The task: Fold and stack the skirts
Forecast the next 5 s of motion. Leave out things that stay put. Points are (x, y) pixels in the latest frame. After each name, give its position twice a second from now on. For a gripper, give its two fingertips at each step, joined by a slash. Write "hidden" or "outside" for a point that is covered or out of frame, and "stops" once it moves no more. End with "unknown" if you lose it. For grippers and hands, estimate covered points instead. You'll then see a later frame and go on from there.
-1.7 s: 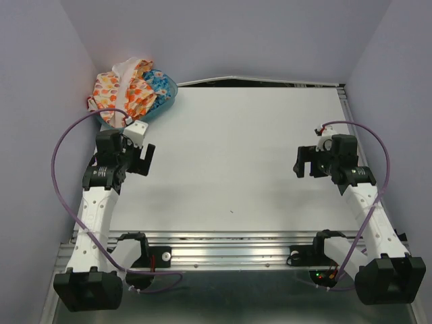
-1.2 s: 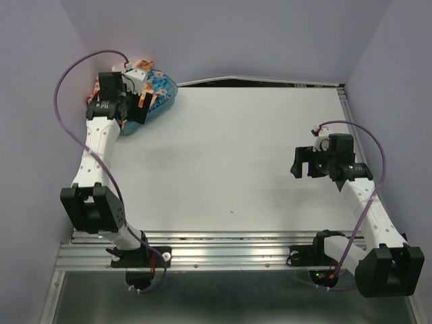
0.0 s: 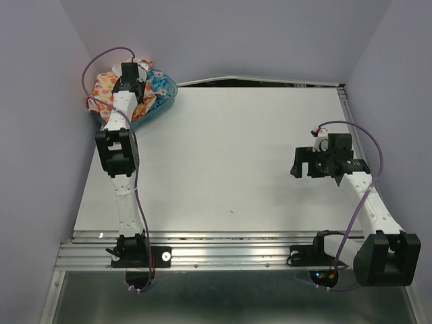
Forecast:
orange floral skirt: (124, 92) (128, 77) (149, 94) (187, 142) (210, 153) (226, 163) (232, 162) (233, 160) stops
robot's left gripper: (133, 100)/(135, 101) (112, 55)/(112, 55) (108, 17)/(108, 17) (190, 110)/(190, 110) (201, 100)/(201, 100) (258, 139)/(262, 146) (230, 145)/(234, 154) (229, 168)/(230, 181) (235, 167)/(236, 180) (235, 168)/(235, 180) (236, 164)/(236, 164)
robot's right gripper: (291, 171)/(312, 170) (291, 170)/(312, 169) (292, 169)/(313, 167) (292, 168)/(313, 167) (294, 161)/(315, 160) (299, 156)/(318, 156) (295, 158)/(308, 154) (280, 177)/(289, 180) (270, 180)/(278, 187) (266, 181)/(271, 185) (271, 181)/(271, 181)

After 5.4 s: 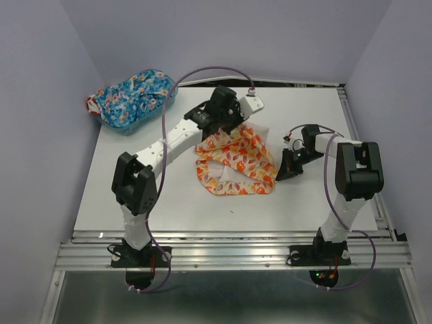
orange floral skirt: (236, 161) (237, 161) (237, 161) (237, 161) (237, 161) (237, 159) (236, 147) (236, 123) (229, 132) (232, 139) (262, 131)
robot's left gripper: (237, 123)/(237, 123) (220, 121)/(225, 125) (181, 121)/(189, 128) (184, 158)/(190, 163) (195, 161)/(201, 167) (199, 164)/(202, 166) (193, 148)/(193, 148) (178, 102)/(178, 102) (176, 96)/(176, 96) (192, 111)/(192, 111) (198, 110)/(198, 110)
robot's right gripper: (277, 180)/(277, 180) (278, 178)/(278, 178) (279, 165)/(293, 163) (267, 193)/(277, 188) (271, 188)/(282, 183) (273, 188)/(280, 184) (282, 162)/(282, 162) (294, 98)/(294, 98) (294, 99)/(294, 99) (278, 110)/(278, 110) (318, 87)/(318, 87)

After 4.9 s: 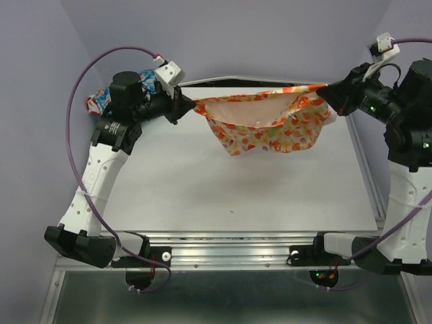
orange floral skirt: (269, 120) (238, 172) (235, 172) (234, 169) (234, 169) (234, 169) (234, 169) (220, 168) (207, 169) (234, 178) (236, 177)
robot's left gripper: (194, 103)/(194, 103) (186, 140)/(191, 143) (191, 151)/(201, 159) (208, 153)/(219, 155) (205, 154)/(215, 154) (215, 153)/(217, 153) (220, 150)/(220, 150) (210, 147)/(210, 147) (208, 145)/(208, 145) (240, 146)/(240, 146) (246, 144)/(246, 144)
robot's right gripper: (321, 85)/(321, 85) (239, 154)/(239, 154) (230, 157)/(240, 152) (270, 150)/(283, 146) (264, 154)/(273, 151) (257, 159)/(266, 155) (269, 157)/(271, 156) (296, 149)/(296, 149) (287, 136)/(301, 134) (253, 150)/(261, 134) (252, 157)/(262, 139)

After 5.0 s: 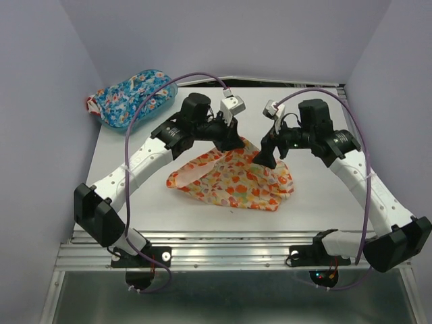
orange floral skirt: (236, 178) (238, 177) (240, 177) (243, 168) (247, 159) (246, 159) (243, 156) (231, 143) (225, 146) (234, 147) (250, 68)
robot's left gripper: (245, 145)/(245, 145) (249, 141)/(249, 141) (250, 141)/(251, 140) (178, 123)/(192, 135) (167, 161)/(177, 180) (177, 167)/(184, 187) (186, 164)/(188, 168) (157, 103)/(157, 103) (151, 107)/(151, 107) (181, 109)/(181, 109) (192, 51)/(192, 51)
robot's right gripper: (252, 158)/(261, 140) (242, 156)/(252, 136) (242, 146)/(243, 142) (249, 138)/(249, 138) (249, 119)/(249, 119) (248, 120)/(248, 120) (251, 117)/(251, 117) (274, 101)/(274, 101) (274, 108)/(274, 108) (284, 104)/(284, 104) (295, 48)/(295, 48)

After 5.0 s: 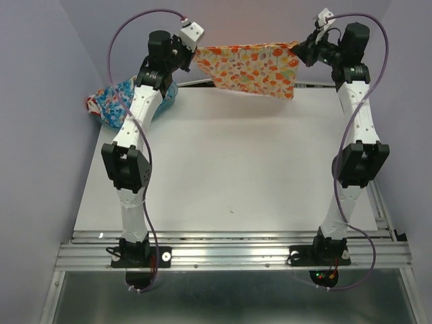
orange floral skirt: (250, 68) (247, 113) (236, 139) (228, 153) (228, 153) (221, 157) (219, 170) (219, 180) (220, 192) (226, 197) (228, 198)
robot's left gripper: (192, 51)/(192, 51) (198, 122)/(198, 122) (189, 145)/(192, 153) (185, 151)/(192, 167) (191, 162)/(198, 168) (180, 156)/(187, 161) (180, 131)/(190, 138) (180, 154)/(189, 161) (198, 161)/(205, 168) (194, 149)/(202, 159) (185, 133)/(193, 141)
robot's right gripper: (295, 48)/(295, 48) (282, 133)/(282, 133) (288, 172)/(289, 152) (288, 146)/(295, 131) (264, 148)/(268, 144) (264, 171)/(267, 167) (249, 171)/(251, 165) (254, 179)/(257, 174) (251, 220)/(252, 215) (257, 155)/(262, 145) (256, 140)/(262, 131)

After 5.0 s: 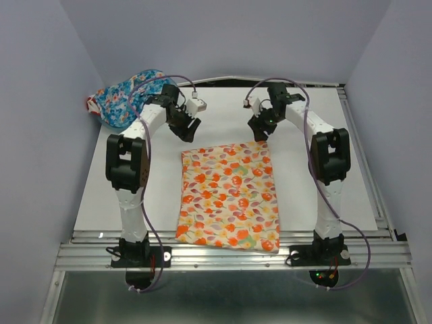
orange floral skirt: (228, 198) (228, 198) (229, 198) (230, 196) (227, 192) (226, 165) (226, 172) (227, 177) (227, 177) (227, 182) (227, 184)
robot's left gripper: (185, 133)/(193, 141) (185, 136)/(193, 144) (182, 147)/(187, 152) (186, 151)/(189, 154) (186, 145)/(186, 145) (181, 118)/(181, 118) (177, 154)/(177, 154) (181, 177)/(181, 177) (179, 169)/(179, 169) (181, 190)/(181, 192) (175, 182)/(179, 195)
robot's right gripper: (256, 140)/(262, 131) (260, 143)/(264, 134) (263, 145)/(263, 144) (263, 145)/(263, 144) (263, 140)/(263, 140) (266, 113)/(266, 113) (268, 152)/(269, 151) (270, 167)/(270, 167) (274, 157)/(274, 157) (277, 185)/(278, 179) (276, 185)/(280, 171)

